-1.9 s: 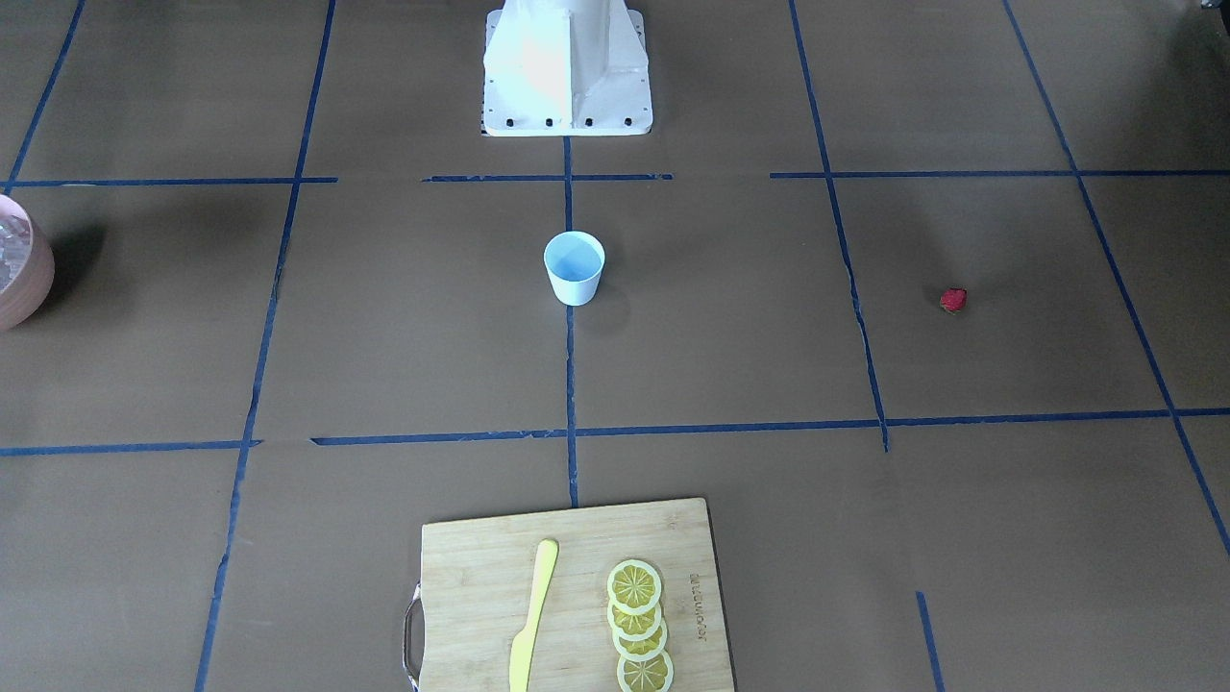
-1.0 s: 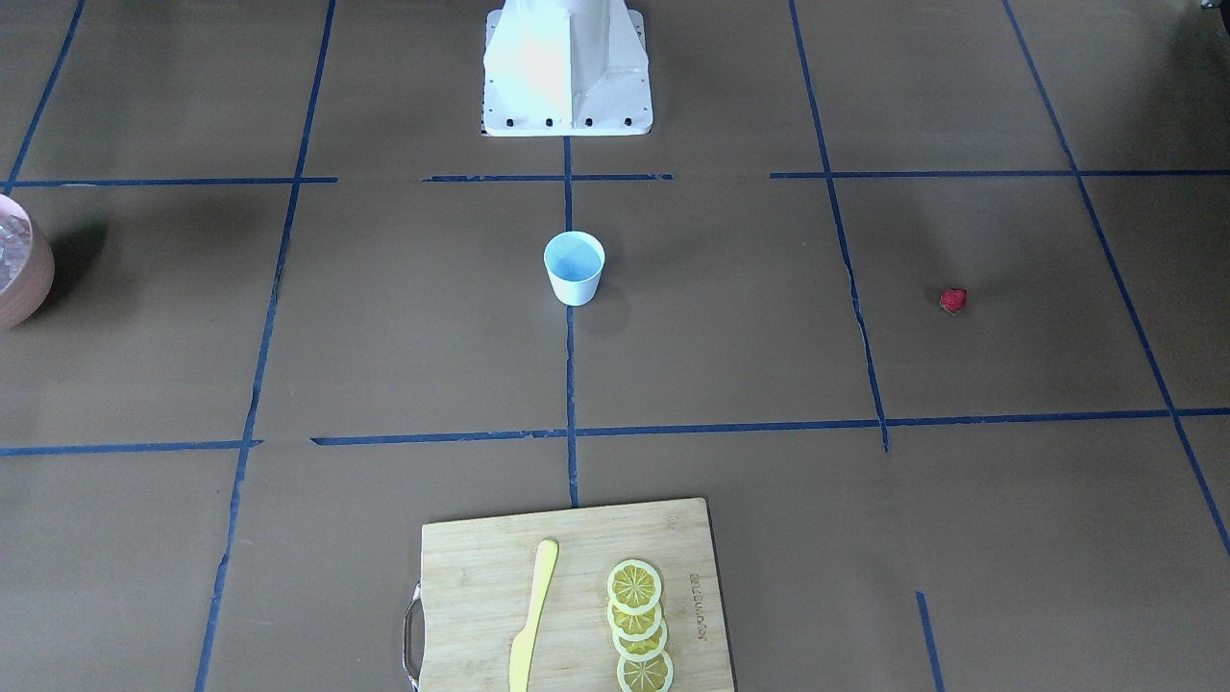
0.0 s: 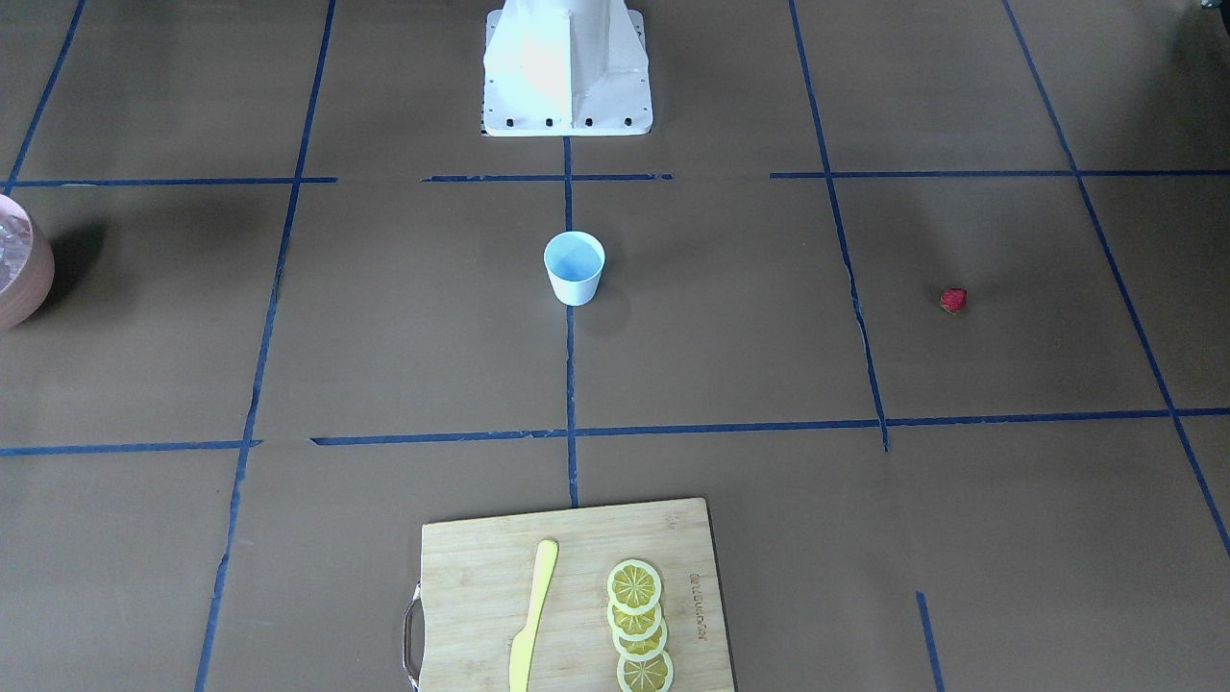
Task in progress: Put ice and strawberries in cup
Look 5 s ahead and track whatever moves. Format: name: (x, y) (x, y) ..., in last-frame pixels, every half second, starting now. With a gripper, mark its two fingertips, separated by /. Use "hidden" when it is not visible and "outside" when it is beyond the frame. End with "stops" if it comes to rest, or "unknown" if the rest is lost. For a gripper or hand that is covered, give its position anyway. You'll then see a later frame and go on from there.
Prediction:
clear ice cube: hidden hidden hidden hidden (73, 271) (182, 264) (364, 251) (523, 240) hidden hidden hidden
robot's right gripper: outside outside outside outside (12, 261)/outside (233, 256)/(212, 261) (448, 240)/(429, 242) (556, 245)/(538, 245) (581, 247)/(565, 247) stops

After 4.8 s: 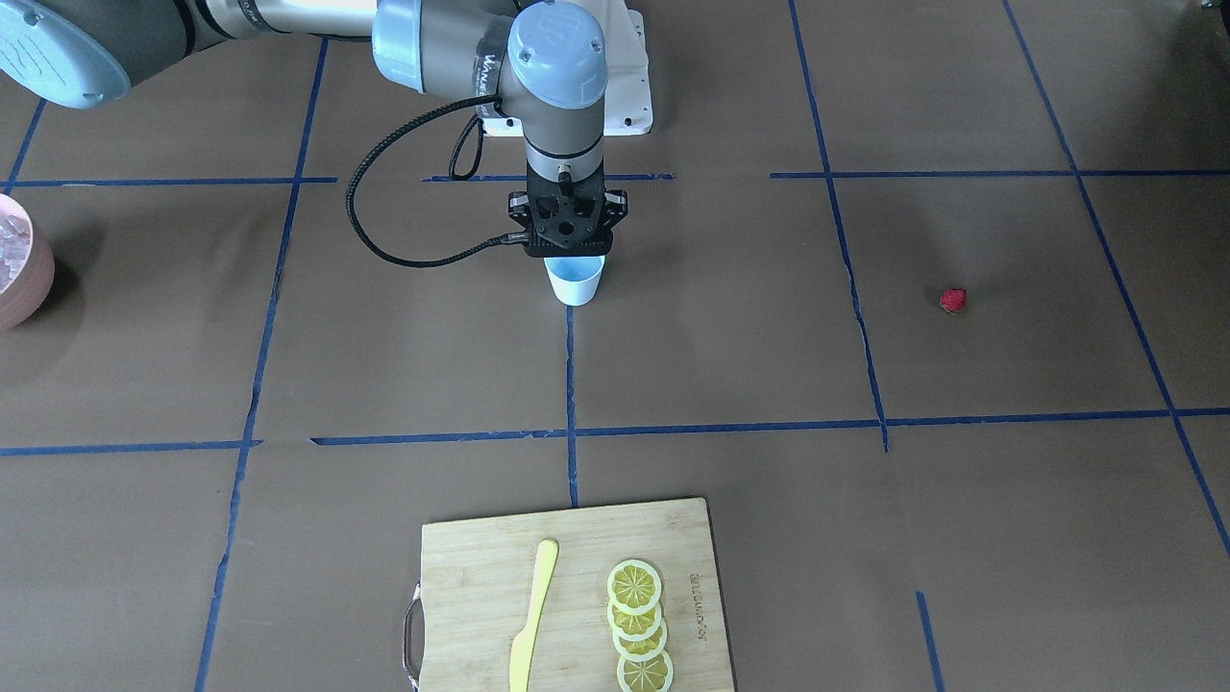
robot's right gripper: (581, 248)/(564, 249) (597, 248)/(549, 249) (561, 246)/(485, 248) (394, 212)/(310, 220) (231, 199)/(140, 207) (37, 184)/outside outside outside outside outside outside

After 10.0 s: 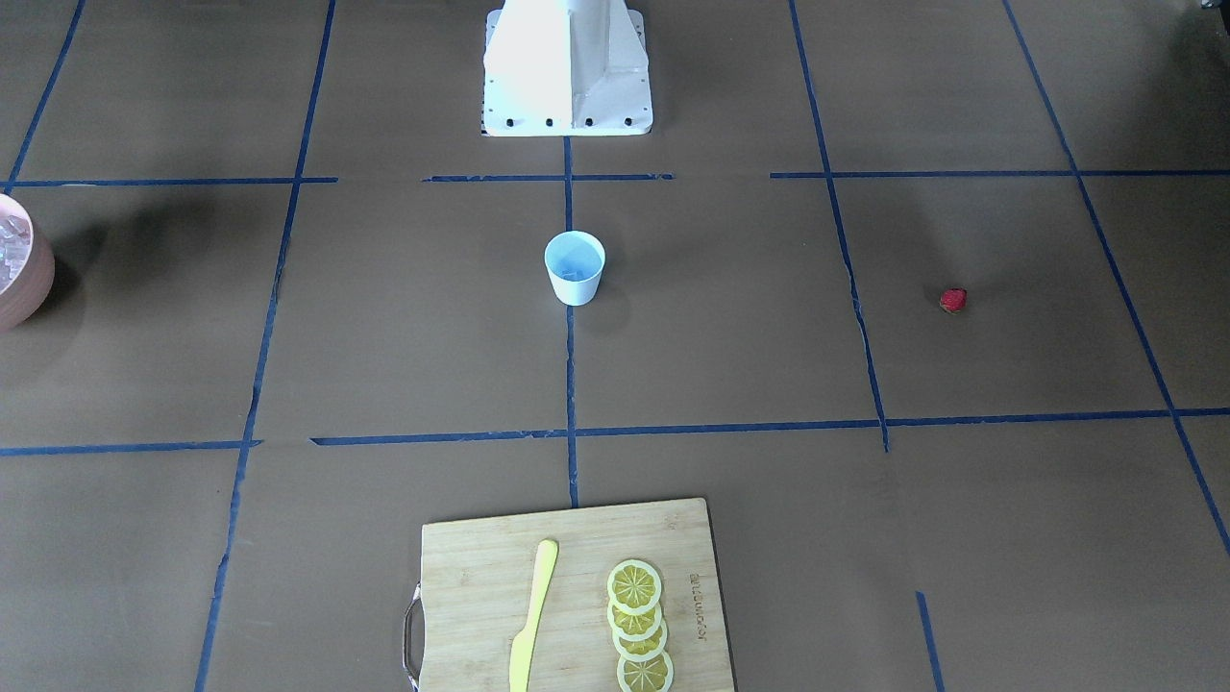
clear ice cube: hidden hidden (348, 263) hidden hidden hidden hidden (578, 275) stops
robot's right gripper: outside (268, 274)/(246, 276) (501, 236)/(481, 236) (587, 237)/(569, 237) (588, 239)/(571, 239) (593, 241)/(564, 241) (601, 233)/(529, 234) (453, 214)/(374, 217) (304, 222)/(222, 227) (85, 218)/outside outside

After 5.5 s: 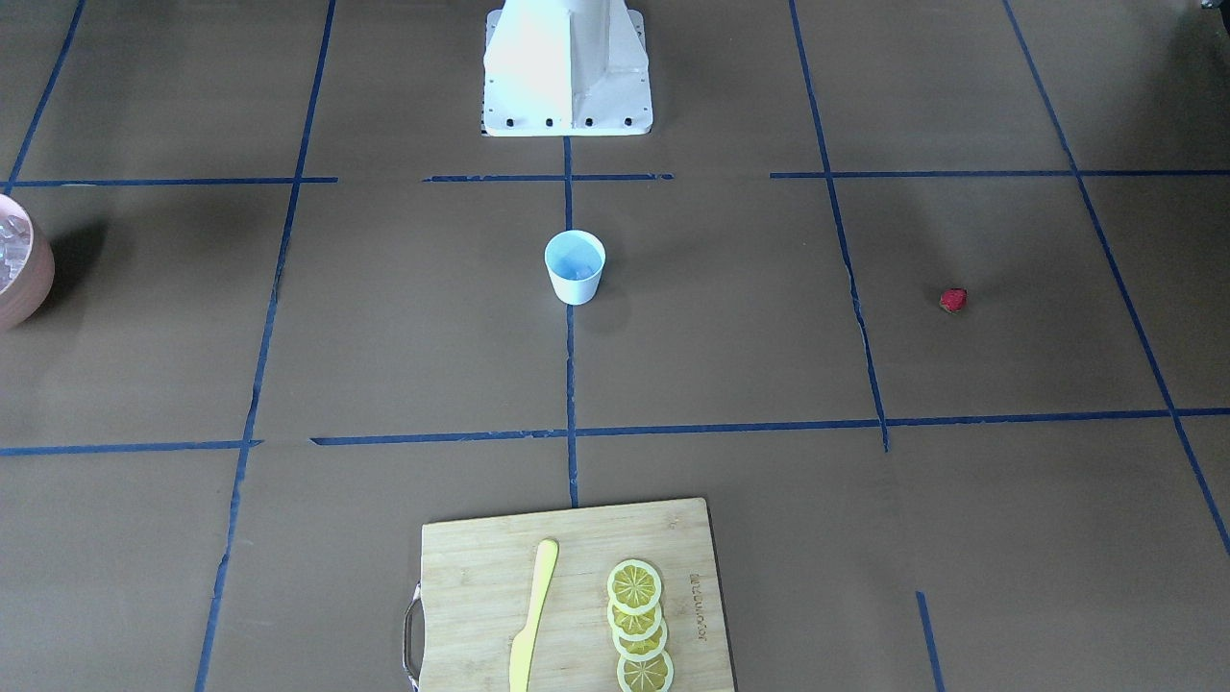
robot's right gripper: outside outside outside outside outside outside outside outside outside (252, 255)/(231, 258) (482, 232)/(463, 233)

